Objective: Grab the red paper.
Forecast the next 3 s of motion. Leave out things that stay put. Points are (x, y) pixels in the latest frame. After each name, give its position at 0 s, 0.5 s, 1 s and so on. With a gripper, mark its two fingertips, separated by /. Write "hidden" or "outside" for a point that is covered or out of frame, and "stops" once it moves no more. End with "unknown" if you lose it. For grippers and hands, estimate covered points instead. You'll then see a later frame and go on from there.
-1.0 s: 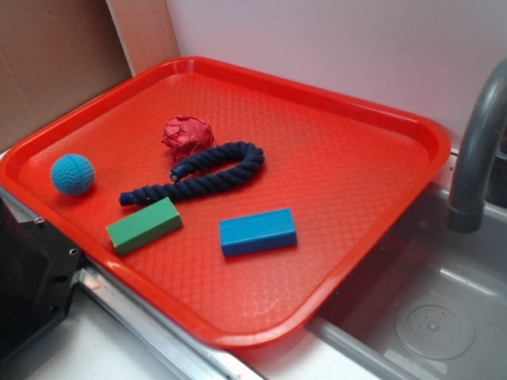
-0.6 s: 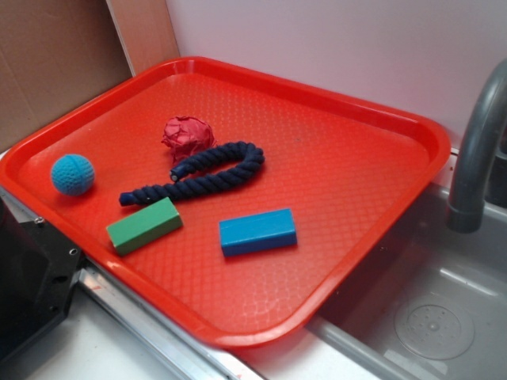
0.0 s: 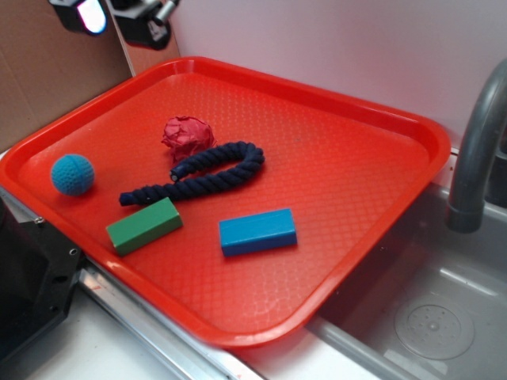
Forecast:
crumpled red paper: (189, 139) (189, 138) (194, 138) (193, 134) (195, 133) (199, 128) (148, 62)
blue textured ball: (73, 175) (79, 172) (112, 156) (129, 140) (124, 119) (152, 86) (186, 72)
black robot gripper: (89, 30)/(140, 44) (85, 121)/(138, 125) (151, 131)/(207, 139) (152, 96)/(206, 104) (166, 134)/(220, 142) (175, 131)/(226, 142) (128, 60)/(179, 80)

